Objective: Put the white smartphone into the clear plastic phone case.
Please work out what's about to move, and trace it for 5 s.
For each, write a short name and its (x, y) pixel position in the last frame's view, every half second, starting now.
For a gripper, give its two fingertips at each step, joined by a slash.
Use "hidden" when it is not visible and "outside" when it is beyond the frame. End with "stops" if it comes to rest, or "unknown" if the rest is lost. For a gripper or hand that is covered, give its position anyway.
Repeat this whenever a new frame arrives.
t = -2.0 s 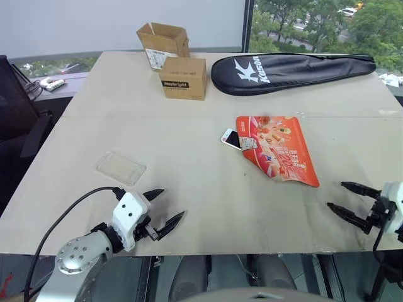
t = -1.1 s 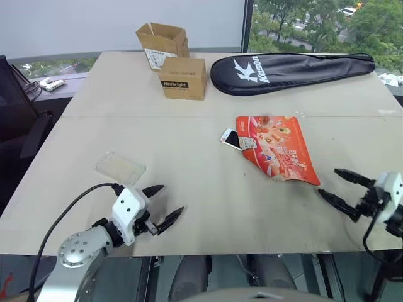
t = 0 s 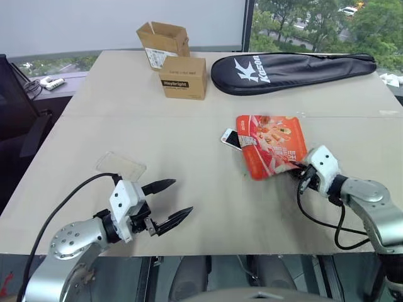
orange printed mouse pad with black underside: (272, 145) (329, 130) (390, 130) (392, 136) (396, 141) (399, 143) (401, 144) (402, 145) (396, 141) (391, 138) (394, 140)
clear plastic phone case: (121, 168) (119, 170) (115, 172) (116, 171) (119, 169) (122, 168) (117, 171) (149, 173) (222, 177) (219, 179) (220, 181)
left gripper: (176, 181)/(193, 207) (178, 179)/(195, 206) (179, 179)/(196, 206) (164, 173)/(183, 197) (133, 167)/(153, 187) (114, 166)/(130, 190) (126, 178)/(130, 184) (163, 181)/(165, 184) (236, 180)/(238, 182) (233, 162)/(240, 193) (162, 162)/(178, 185)
right gripper: (290, 162)/(286, 168) (338, 132)/(336, 136) (377, 111)/(362, 116) (345, 110)/(319, 122) (287, 141)/(275, 167) (273, 147)/(264, 176) (272, 148)/(264, 180) (276, 150)/(268, 181) (286, 152)/(275, 181) (290, 138)/(276, 164) (255, 134)/(242, 153)

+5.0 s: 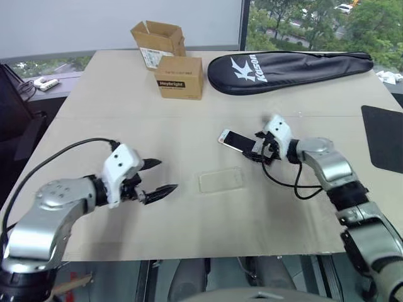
white smartphone: (239, 142) (239, 141) (232, 147) (232, 159) (232, 164) (230, 163) (225, 160) (222, 160) (231, 169) (230, 175) (231, 176)
left gripper: (162, 162)/(178, 185) (164, 159)/(182, 183) (159, 155)/(177, 176) (183, 161)/(190, 169) (196, 166)/(197, 168) (194, 169)/(195, 172) (192, 173)/(193, 176) (192, 171)/(193, 173) (205, 162)/(206, 164) (215, 173)/(216, 176) (218, 175)/(219, 177)
right gripper: (255, 134)/(242, 153) (252, 137)/(242, 152) (246, 139)/(241, 160) (244, 149)/(244, 170) (243, 153)/(245, 173) (242, 152)/(243, 171) (241, 152)/(241, 169) (236, 149)/(237, 169) (243, 153)/(247, 176) (242, 159)/(247, 182) (244, 160)/(247, 183)

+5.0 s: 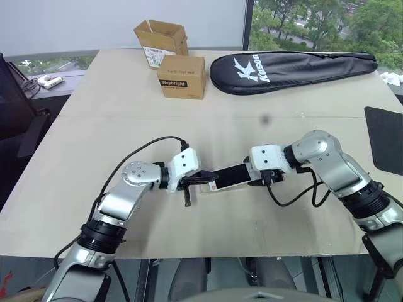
orange printed mouse pad with black underside: (397, 142) (397, 142) (397, 142) (394, 143) (390, 142) (391, 142) (394, 142) (399, 149) stops
white smartphone: (231, 176) (232, 177) (232, 177) (231, 178) (229, 179) (229, 179) (230, 177) (241, 176) (245, 176) (247, 176) (240, 175)
clear plastic phone case: (223, 180) (223, 180) (223, 181) (222, 182) (220, 182) (221, 182) (222, 181) (233, 178) (237, 178) (239, 178) (235, 177)
left gripper: (218, 175)/(219, 177) (219, 175)/(219, 177) (218, 176)/(219, 178) (213, 179)/(213, 182) (211, 183)/(211, 186) (208, 188)/(208, 191) (194, 192)/(195, 194) (207, 185)/(207, 187) (212, 183)/(213, 186) (214, 182)/(215, 185) (211, 174)/(212, 177)
right gripper: (244, 160)/(247, 183) (245, 162)/(248, 184) (246, 163)/(248, 185) (245, 165)/(246, 187) (246, 163)/(247, 186) (258, 156)/(259, 180) (268, 162)/(268, 165) (257, 170)/(257, 173) (244, 171)/(244, 174) (275, 166)/(275, 169) (265, 161)/(265, 164)

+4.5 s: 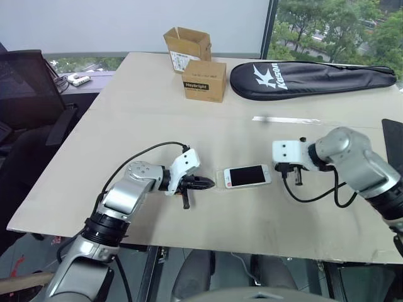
orange printed mouse pad with black underside: (401, 152) (400, 149) (399, 147) (399, 145) (398, 145) (398, 146) (398, 147) (398, 148) (396, 147) (397, 146) (398, 143)
white smartphone: (247, 176) (240, 175) (233, 175) (227, 175) stops
clear plastic phone case: (239, 178) (235, 177) (231, 177) (227, 176) stops
left gripper: (214, 182)/(215, 185) (211, 174)/(212, 177) (208, 166)/(209, 169) (210, 161)/(210, 164) (218, 168)/(218, 170) (219, 170)/(220, 172) (219, 171)/(220, 173) (219, 171)/(219, 174) (218, 171)/(218, 173) (195, 173)/(199, 178) (167, 177)/(174, 184)
right gripper: (275, 166)/(275, 169) (265, 161)/(265, 164) (255, 156)/(255, 159) (243, 157)/(242, 160) (239, 158)/(239, 160) (241, 161)/(240, 163) (246, 166)/(245, 168) (249, 171)/(248, 173) (247, 173)/(247, 176) (269, 169)/(266, 175) (296, 165)/(290, 175)

